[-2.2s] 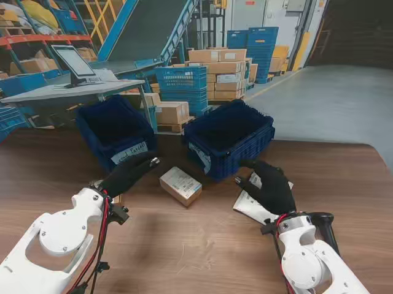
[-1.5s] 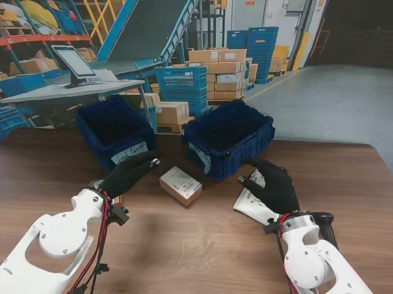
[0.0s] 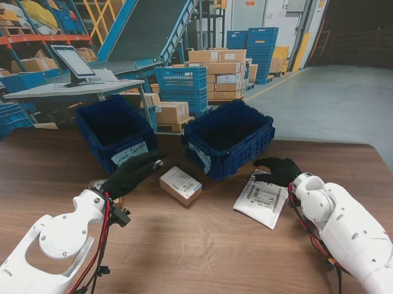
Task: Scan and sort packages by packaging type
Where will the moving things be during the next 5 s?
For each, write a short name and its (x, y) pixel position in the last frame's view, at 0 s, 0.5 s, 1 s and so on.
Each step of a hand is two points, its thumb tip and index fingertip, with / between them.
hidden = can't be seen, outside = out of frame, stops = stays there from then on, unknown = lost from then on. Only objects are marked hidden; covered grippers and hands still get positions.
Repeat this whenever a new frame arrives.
white mailer bag: (262, 199) (262, 199) (261, 203) (260, 206) (260, 207) (261, 209) (263, 210) (264, 208) (263, 202) (260, 193) (252, 187)
right hand: (253, 177)/(254, 164) (256, 183)/(257, 170) (257, 186)/(256, 173) (257, 188)/(257, 172) (261, 192)/(261, 173) (264, 199)/(262, 178) (267, 199)/(262, 178) (271, 194)/(264, 175) (274, 187)/(265, 169) (272, 178)/(262, 159) (267, 176)/(257, 156)

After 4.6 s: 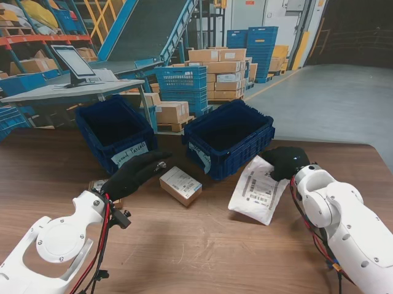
white mailer bag: (259, 190) (250, 186) (241, 183) (228, 187) (207, 204) (189, 222) (187, 233) (190, 238) (194, 236) (199, 231) (201, 227)
left hand: (165, 165)/(171, 154) (163, 164)/(170, 153) (162, 163)/(169, 151) (159, 161)/(166, 150) (154, 159)/(160, 147) (150, 157)/(155, 145) stops
right hand: (272, 176)/(262, 156) (266, 176)/(256, 156) (260, 177)/(250, 157) (248, 182)/(237, 162) (227, 194)/(213, 176) (209, 208)/(192, 191) (206, 214)/(187, 199) (204, 213)/(186, 200) (201, 210)/(184, 198) (199, 205)/(182, 194) (200, 202)/(185, 190)

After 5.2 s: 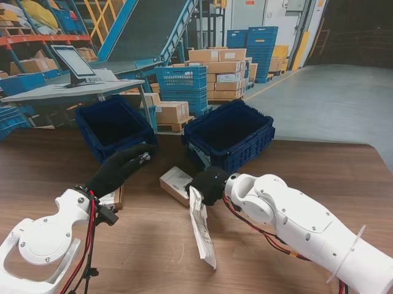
white mailer bag: (201, 227) (203, 224) (197, 233) (194, 237) stops
left hand: (148, 157)/(155, 146) (148, 157)/(155, 146) (148, 157)/(155, 146) (150, 159)/(156, 148) (157, 163)/(161, 151) (166, 165)/(173, 154) (168, 165)/(175, 153) (170, 165)/(177, 152) (174, 164)/(181, 152) stops
right hand: (202, 201)/(187, 189) (208, 197)/(194, 184) (208, 196)/(197, 181) (214, 187)/(207, 169) (230, 176)/(228, 156) (265, 179)/(271, 159) (295, 200)/(309, 186) (308, 219)/(326, 207) (316, 232)/(334, 222) (324, 246)/(342, 238) (320, 243)/(335, 236)

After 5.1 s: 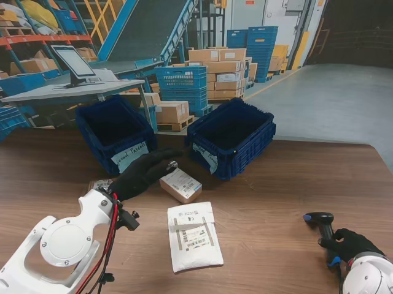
black barcode scanner: (325, 234) (325, 234) (326, 234) (328, 233) (330, 228) (335, 221) (332, 206) (319, 191) (299, 181) (274, 183) (252, 198)
left hand: (176, 164)/(183, 153) (175, 165)/(182, 154) (175, 165)/(181, 154) (174, 165)/(180, 155) (171, 165)/(177, 156) (170, 166)/(176, 156) (171, 168)/(176, 157) (171, 169)/(176, 158) (169, 169)/(177, 159) (168, 167)/(174, 157) (166, 166)/(173, 156)
right hand: (319, 242)/(334, 235) (317, 235)/(332, 227) (318, 232)/(328, 222) (320, 231)/(324, 219) (325, 233)/(321, 220) (330, 227)/(325, 210) (327, 211)/(321, 194) (313, 194)/(308, 179) (292, 183)/(288, 170) (267, 183)/(262, 171) (247, 200)/(240, 187)

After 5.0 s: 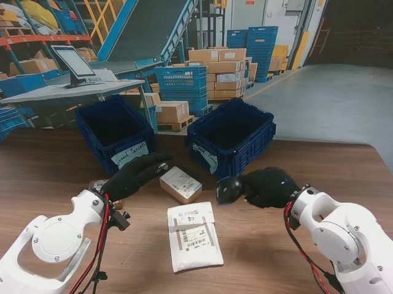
black barcode scanner: (252, 198) (238, 205) (231, 212) (228, 216) (224, 218) (220, 221) (219, 222) (222, 218) (227, 210) (237, 202) (252, 188)
left hand: (166, 166)/(173, 156) (166, 165)/(173, 156) (165, 165)/(172, 155) (164, 164)/(172, 155) (164, 163)/(171, 155) (163, 163)/(170, 154) (163, 163)/(170, 154) (164, 164)/(171, 155) (170, 172)/(177, 160) (181, 193)/(192, 183) (185, 211)/(196, 203)
right hand: (247, 200)/(240, 187) (234, 206)/(226, 195) (226, 216)/(218, 204) (223, 221)/(215, 208) (220, 222)/(212, 210) (215, 225)/(207, 213) (214, 226)/(206, 214) (217, 222)/(209, 210) (222, 214)/(216, 202) (230, 206)/(224, 194) (244, 192)/(241, 180)

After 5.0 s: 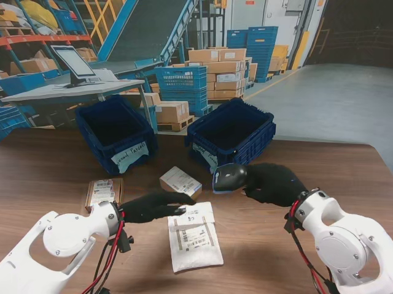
white mailer bag: (194, 237) (194, 237) (194, 237) (194, 237) (193, 236) (193, 236) (193, 236) (193, 238) (193, 241) (194, 246) (194, 252)
black barcode scanner: (252, 188) (257, 182) (259, 180) (260, 182) (259, 181) (258, 180) (260, 182) (261, 183) (263, 184) stops
left hand: (185, 211)/(196, 203) (189, 217)/(199, 212) (195, 218)/(206, 215) (196, 218)/(207, 215) (189, 207)/(198, 204) (185, 205)/(189, 200) (191, 212)/(188, 202) (195, 219)/(190, 204) (198, 227)/(194, 207) (196, 225)/(195, 209) (194, 223)/(193, 209)
right hand: (244, 192)/(241, 180) (248, 186)/(246, 174) (248, 184)/(247, 172) (249, 186)/(248, 174) (248, 185)/(247, 173) (247, 184)/(246, 172) (248, 186)/(248, 174) (250, 188)/(249, 175) (251, 188)/(251, 176) stops

